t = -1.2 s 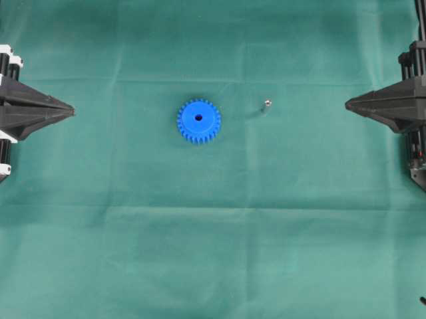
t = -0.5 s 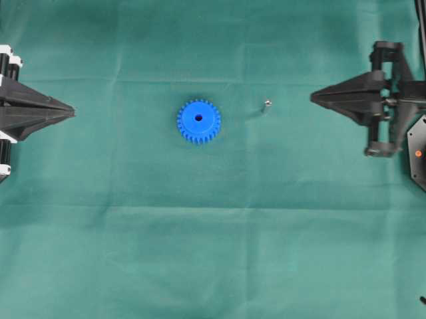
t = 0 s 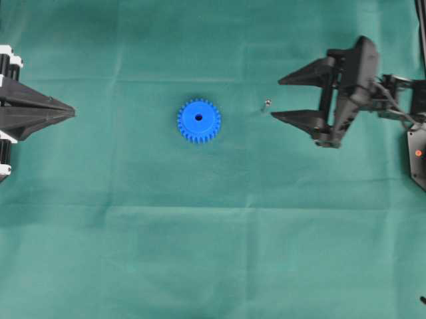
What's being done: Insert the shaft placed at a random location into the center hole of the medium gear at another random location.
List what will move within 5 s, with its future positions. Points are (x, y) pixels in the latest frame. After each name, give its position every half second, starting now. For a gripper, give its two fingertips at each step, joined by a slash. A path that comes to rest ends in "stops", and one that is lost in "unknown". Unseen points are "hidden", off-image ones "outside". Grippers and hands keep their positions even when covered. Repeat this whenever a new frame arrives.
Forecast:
small metal shaft: (267, 106) (267, 106) (267, 106) (265, 105) (257, 102) (249, 98) (229, 101) (200, 110) (197, 112) stops
robot's right gripper: (270, 115)/(276, 79) (257, 121)/(264, 88) (260, 106)/(262, 99) (261, 104)/(262, 99) (262, 93)/(263, 87) (258, 93)/(259, 87) (215, 101)/(216, 95) (189, 109)/(190, 103) (189, 113)/(190, 107) (186, 113)/(187, 108) (185, 109)/(186, 103)

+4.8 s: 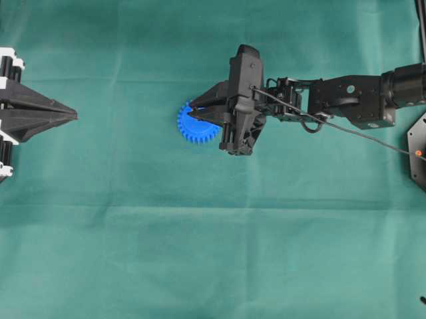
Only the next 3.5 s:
robot's right gripper: (186, 111)/(186, 105) (188, 109)/(189, 103) (189, 111)/(190, 105) (190, 113)/(191, 108) (191, 116)/(192, 110) (192, 117)/(193, 111) (192, 117)/(193, 112) (189, 134)/(194, 100)

